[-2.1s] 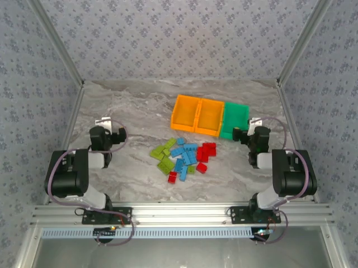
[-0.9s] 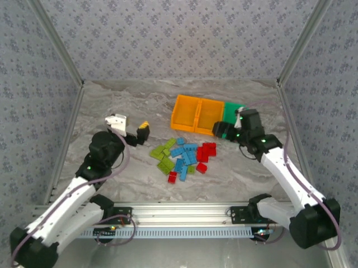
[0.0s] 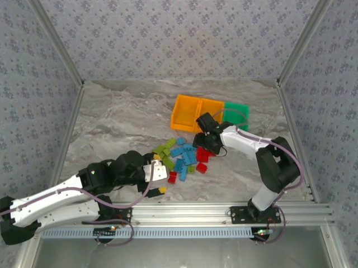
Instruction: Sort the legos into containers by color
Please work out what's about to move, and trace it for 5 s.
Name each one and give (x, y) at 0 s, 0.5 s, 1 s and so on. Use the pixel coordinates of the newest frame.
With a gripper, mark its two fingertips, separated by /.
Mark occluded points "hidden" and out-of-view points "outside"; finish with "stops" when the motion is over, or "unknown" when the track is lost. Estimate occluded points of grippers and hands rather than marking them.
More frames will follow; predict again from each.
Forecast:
small red brick: (206, 150) (206, 150) hidden hidden (229, 120) stops
long green brick: (157, 155) (157, 155) (157, 155) (157, 155) hidden hidden (157, 155) hidden (151, 131) stops
long green brick: (159, 150) (159, 150) (159, 150) (159, 150) (159, 150) hidden hidden (167, 145) stops
long green brick: (170, 143) (170, 143) (170, 143) (170, 143) (170, 143) (170, 143) (171, 142) (174, 136) stops
small green brick: (166, 152) (166, 152) (166, 152) (166, 152) (166, 152) (166, 152) (168, 153) (177, 155) stops
long blue brick: (190, 147) (190, 147) (190, 147) (190, 147) (190, 147) (190, 147) (191, 146) (197, 140) stops
long blue brick: (177, 151) (177, 151) (177, 151) (177, 151) (177, 151) (177, 151) (179, 150) (190, 146) stops
robot's left gripper: (161, 162)/(165, 186) (162, 162)/(166, 187) (157, 154)/(166, 177) (152, 147)/(170, 162) (142, 146)/(162, 148) (143, 153)/(157, 149) (152, 153)/(162, 152) (153, 151)/(161, 150) (143, 128)/(157, 127) (149, 130)/(159, 130) (150, 131)/(155, 132)
robot's right gripper: (197, 145)/(210, 149) (204, 145)/(208, 147) (229, 123)/(234, 125) (231, 111)/(239, 114) (215, 111)/(228, 113) (197, 146)/(215, 145) (197, 147)/(216, 147) (196, 147)/(215, 147) (195, 149)/(214, 148) stops

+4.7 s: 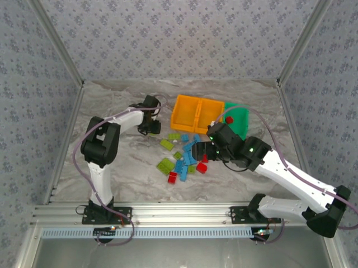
long green brick: (152, 132) (152, 131) (168, 124) (183, 116) hidden hidden hidden (186, 115) stops
small blue brick: (185, 137) (185, 137) (185, 137) (185, 137) (185, 137) (185, 137) (185, 137) hidden (210, 124) stops
robot's left gripper: (149, 131)/(156, 131) (151, 130)/(156, 130) (179, 105)/(185, 106) (176, 105)/(187, 107) (146, 134)/(159, 151) (140, 152)/(152, 172) (140, 152)/(152, 172) (140, 152)/(152, 172) (140, 151)/(152, 171) (141, 151)/(153, 172) (149, 155)/(158, 177)
robot's right gripper: (196, 150)/(216, 149) (195, 150)/(215, 149) (199, 146)/(219, 146) (206, 149)/(227, 150) (186, 143)/(202, 142) (179, 136)/(191, 135) (181, 137)/(187, 136) (190, 118)/(196, 118) (203, 115)/(213, 115) (207, 132)/(219, 134) (198, 153)/(208, 153)

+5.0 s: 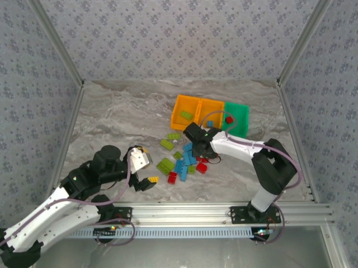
long green brick: (167, 145) (167, 145) (167, 145) (167, 145) (167, 145) hidden hidden hidden (159, 113) (160, 114) (164, 114)
long red brick: (200, 154) (200, 152) (200, 151) hidden (234, 128) stops
robot's left gripper: (149, 155)/(158, 177) (149, 155)/(158, 177) (149, 155)/(158, 177) (148, 154)/(158, 176) (144, 143)/(161, 154) (153, 143)/(172, 143) (156, 145)/(174, 145) (160, 145)/(167, 145) (154, 123)/(169, 121) (147, 112)/(164, 110) (153, 113)/(168, 114)
robot's right gripper: (198, 153)/(208, 153) (194, 151)/(199, 151) (200, 140)/(204, 141) (232, 114)/(237, 115) (231, 107)/(242, 111) (219, 146)/(239, 148) (221, 151)/(241, 153) (209, 159)/(227, 160) (206, 156)/(225, 156) (210, 156)/(230, 158) (211, 156)/(231, 159)

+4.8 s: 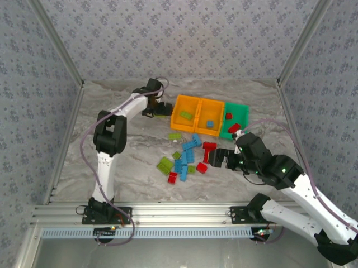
long green brick: (160, 114) (169, 114) (178, 114) (187, 113) (181, 116) stops
long blue brick: (197, 140) (197, 140) (197, 140) (197, 140) (197, 140) hidden hidden (200, 135) (207, 120) (207, 115) (207, 114)
robot's left gripper: (151, 113)/(168, 113) (154, 115)/(164, 115) (150, 108)/(161, 108) (179, 104)/(192, 106) (175, 101)/(189, 105) (144, 127)/(159, 145) (146, 144)/(157, 165) (146, 145)/(158, 166) (149, 146)/(159, 167) stops
robot's right gripper: (211, 156)/(230, 159) (211, 156)/(230, 159) (210, 155)/(230, 157) (210, 156)/(229, 158) (209, 156)/(229, 158) (194, 147)/(210, 146) (193, 136)/(202, 137) (194, 138)/(199, 138) (202, 116)/(207, 117) (207, 109)/(214, 110) (210, 121)/(226, 121)

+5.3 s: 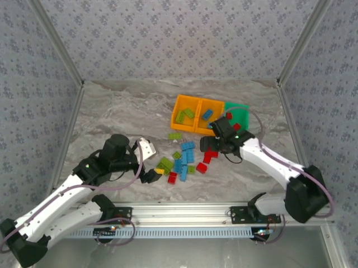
robot's left gripper: (154, 150)/(163, 170) (154, 150)/(163, 170) (154, 150)/(163, 170) (152, 149)/(162, 169) (151, 148)/(162, 167) (154, 140)/(170, 143) (166, 137)/(184, 137) (166, 135)/(182, 134) (169, 138)/(181, 137) (169, 136)/(180, 136) (179, 109)/(192, 109)
robot's right gripper: (205, 145)/(225, 146) (202, 145)/(218, 146) (207, 138)/(219, 140) (234, 111)/(246, 114) (230, 106)/(245, 110) (208, 141)/(226, 140) (208, 154)/(230, 154) (210, 154)/(233, 154) (208, 154)/(231, 154) (199, 152)/(220, 151) (203, 152)/(224, 152)

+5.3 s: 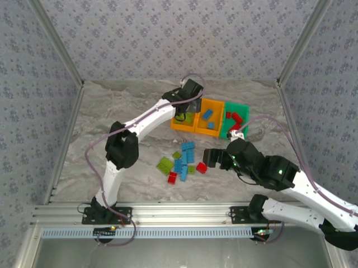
long blue brick: (188, 146) (188, 146) hidden hidden hidden hidden (206, 120) stops
robot's left gripper: (180, 103)/(195, 104) (160, 118)/(178, 128) (149, 156)/(156, 180) (151, 157)/(157, 181) (152, 155)/(158, 179) (151, 153)/(158, 177) (153, 152)/(160, 175) (155, 150)/(163, 172) stops
robot's right gripper: (206, 154)/(227, 154) (195, 157)/(217, 156) (182, 151)/(201, 147) (180, 149)/(195, 145) (184, 141)/(195, 139) (203, 113)/(214, 112) (205, 107)/(221, 106) (208, 150)/(226, 152) (199, 162)/(216, 170) (199, 165)/(210, 171) (215, 151)/(222, 155)

